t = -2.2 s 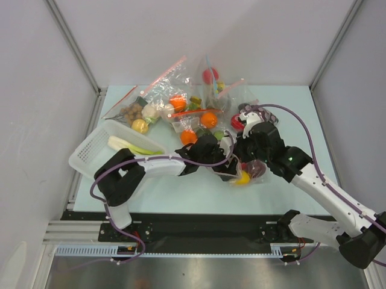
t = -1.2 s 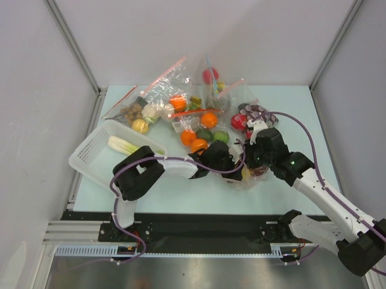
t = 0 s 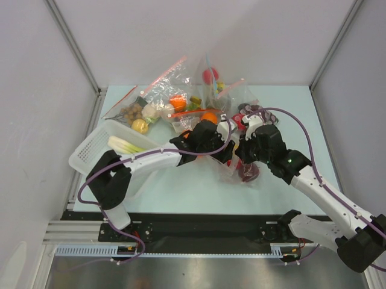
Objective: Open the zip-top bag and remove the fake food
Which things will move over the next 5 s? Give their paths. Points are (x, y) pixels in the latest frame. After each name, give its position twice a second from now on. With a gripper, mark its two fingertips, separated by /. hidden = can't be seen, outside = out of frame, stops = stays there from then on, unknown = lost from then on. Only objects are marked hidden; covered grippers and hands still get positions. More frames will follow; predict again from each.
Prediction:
clear zip-top bag with pink seal: (237, 164) (234, 165) (229, 166) (223, 167) (219, 167) (215, 166) (213, 162) (214, 159) (222, 153) stops
yellow lemon: (235, 149) (230, 147) (224, 148) (227, 141) (223, 143) (223, 140) (232, 120) (233, 105) (153, 100) hidden (113, 172)
dark red apple: (249, 172) (245, 174) (239, 177) (231, 181) (227, 180) (225, 182) (217, 185) (216, 184) (220, 179) stops
small bright red apple: (235, 163) (232, 164) (228, 165) (227, 166) (220, 166) (217, 172) (212, 171) (212, 171) (218, 164) stops
green chili pepper: hidden hidden hidden (240, 168) (233, 166) hidden (224, 170) (224, 170) (227, 167) stops
robot's left gripper: (224, 147)/(232, 157) (219, 149)/(228, 158) (214, 146)/(223, 155) (221, 139)/(229, 148) (213, 142)/(221, 151) (212, 140)/(221, 149) (223, 120)/(232, 128) (228, 109)/(237, 116) (145, 99)/(159, 98) (99, 143)/(112, 136) (95, 149)/(114, 137)
robot's right gripper: (236, 151)/(236, 151) (235, 152)/(235, 152) (232, 151)/(232, 151) (229, 154)/(229, 154) (230, 152)/(230, 152) (228, 150)/(228, 150) (227, 153)/(227, 153) (228, 153)/(228, 153) (239, 144)/(239, 144) (238, 141)/(238, 141) (237, 141)/(237, 141)

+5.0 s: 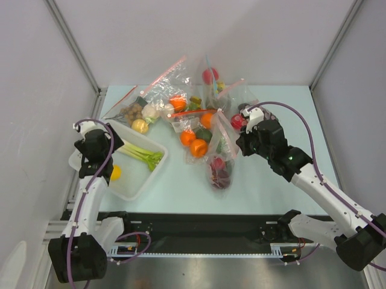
clear zip-top bag with pink seal: (223, 152) (226, 148) (230, 144) (229, 148) (229, 149) (234, 153) (235, 157) (235, 158) (237, 160) (240, 162) (242, 164)
yellow lemon: (113, 172) (138, 172) (138, 172) (138, 172) (138, 173) (139, 173) (139, 173) (139, 173) hidden (139, 173) (139, 172)
dark red apple: (221, 179) (224, 176) (235, 170) (244, 166) (244, 166) (247, 166) (248, 167) (249, 168) (250, 170) (245, 172) (241, 173)
small bright red apple: (218, 163) (222, 160) (231, 156) (237, 153) (238, 153) (239, 154) (238, 155) (239, 155) (239, 157) (238, 159) hidden
green chili pepper: (227, 167) (231, 164) (236, 160) hidden hidden (250, 153) (249, 151) (248, 150) (248, 151) (251, 154) (251, 155)
robot's left gripper: (95, 149)/(113, 137) (116, 127)/(136, 121) (169, 103)/(190, 106) (209, 111)/(224, 119) (220, 130)/(228, 136) (228, 149)/(236, 156) (228, 155)/(236, 162) (226, 158)/(234, 166) (234, 159)/(242, 168) (239, 163)/(248, 174) (242, 169)/(249, 178)
robot's right gripper: (237, 141)/(237, 141) (240, 133)/(240, 133) (241, 121)/(241, 121) (231, 131)/(231, 131) (231, 132)/(231, 132) (231, 131)/(231, 131) (239, 135)/(250, 131) (253, 147)/(263, 148) (255, 162)/(257, 162) (256, 169)/(256, 169) (254, 170)/(254, 170)

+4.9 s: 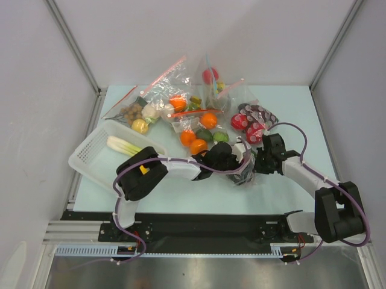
clear zip-top bag with pink seal: (242, 164) (239, 165) (236, 164) (221, 162) (218, 164) (216, 167) (215, 167) (213, 162) stops
dark red apple: (244, 173) (234, 172) (224, 169) (207, 161) (204, 159) (205, 160) (204, 159) (192, 152) (147, 139) (128, 160) (99, 164)
small bright red apple: hidden (238, 158) (236, 158) (225, 160) (221, 162) (220, 165) (219, 164) (225, 160) stops
green chili pepper: (252, 155) (250, 155) (247, 154) (237, 156) (233, 160) (231, 162) (230, 162) (238, 158) stops
robot's left gripper: (240, 168)/(250, 180) (234, 168)/(242, 178) (218, 166)/(227, 176) (203, 151)/(213, 161) (201, 156)/(210, 165) (202, 156)/(212, 165) (202, 156)/(212, 165) (186, 151)/(197, 160) (139, 140)/(155, 141) (116, 152)/(136, 143) (134, 142)/(153, 140)
robot's right gripper: (254, 170)/(254, 170) (255, 170)/(255, 170) (259, 168)/(259, 168) (259, 168)/(259, 168) (244, 163)/(253, 165) (233, 172)/(243, 174) (236, 177)/(236, 177) (244, 172)/(244, 172) stops

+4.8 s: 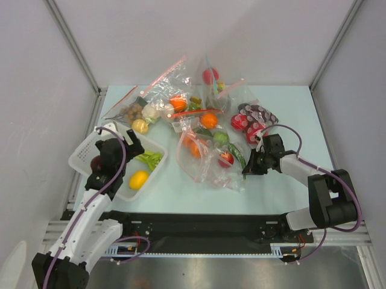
clear zip-top bag with pink seal: (210, 161) (211, 161) (212, 161) (217, 164) (224, 165) (227, 164) (230, 166) (233, 168) (234, 168) (234, 170) (232, 174)
small bright red apple: (226, 160) (226, 160) (226, 160) (226, 159) (228, 159) (229, 160) (229, 162) (228, 165) (226, 167) (223, 168) (216, 171)
green chili pepper: (238, 158) (238, 158) (238, 158) (238, 158) (241, 159) (243, 160) (243, 162) (242, 164) (242, 164) (242, 166) (242, 170)
robot's left gripper: (119, 147)/(138, 140) (167, 139)/(181, 144) (188, 148)/(197, 154) (200, 154)/(210, 161) (210, 154)/(219, 162) (210, 153)/(220, 162) (215, 156)/(226, 166) (218, 157)/(229, 168) (222, 159)/(234, 170) (221, 164)/(229, 172) (214, 168)/(221, 177)
robot's right gripper: (245, 172)/(245, 172) (245, 172)/(245, 172) (245, 172)/(245, 172) (244, 172)/(244, 172) (241, 166)/(250, 167) (238, 152)/(246, 153) (238, 153)/(240, 154) (236, 156)/(236, 156) (236, 157)/(236, 157) (238, 157)/(238, 157) (241, 161)/(241, 161)

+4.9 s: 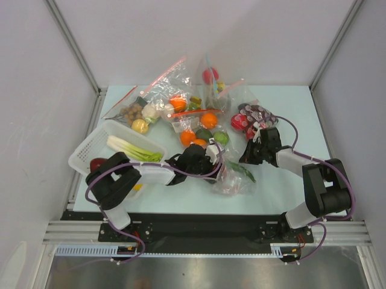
clear zip-top bag with pink seal: (233, 173) (230, 175) (226, 174) (223, 174) (218, 171) (217, 170) (217, 170) (217, 170) (217, 171) (224, 173) (227, 175)
small bright red apple: (217, 171) (212, 172) (209, 170) (204, 167) (185, 152) (151, 157) (124, 173) hidden hidden (128, 164) (128, 164)
robot's left gripper: (216, 168)/(223, 177) (210, 169)/(217, 178) (205, 165)/(213, 175) (202, 162)/(210, 172) (180, 149)/(190, 157) (123, 147)/(140, 142) (115, 153)/(135, 145) (149, 143)/(163, 144) (181, 151)/(189, 155) (201, 166)/(208, 172) (213, 170)/(222, 178)

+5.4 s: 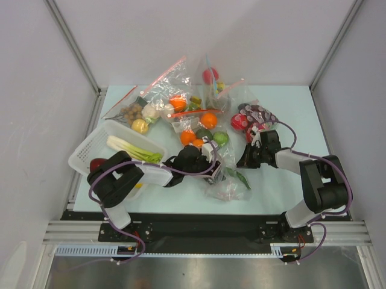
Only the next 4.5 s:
clear zip-top bag with pink seal: (227, 176) (225, 177) (225, 177) (225, 178) (224, 179) (228, 181) (230, 182) (230, 181) (233, 181) (236, 180)
green chili pepper: (238, 176) (237, 178) (237, 179) (237, 180) (237, 181) (242, 176) (242, 178) (242, 181) (248, 179) (248, 179)
robot's left gripper: (216, 168)/(226, 178) (214, 163)/(225, 173) (218, 161)/(228, 172) (218, 162)/(229, 174) (217, 163)/(228, 176) (220, 172)/(222, 176) (217, 177)/(219, 179) (216, 180)/(217, 182) (213, 188)/(214, 188) (228, 175)/(232, 183)
robot's right gripper: (236, 166)/(236, 166) (234, 168)/(234, 168) (234, 170)/(234, 170) (234, 171)/(234, 171) (233, 171)/(233, 171) (234, 168)/(234, 168) (239, 165)/(239, 165) (241, 162)/(241, 162) (245, 158)/(245, 158) (245, 157)/(245, 157)

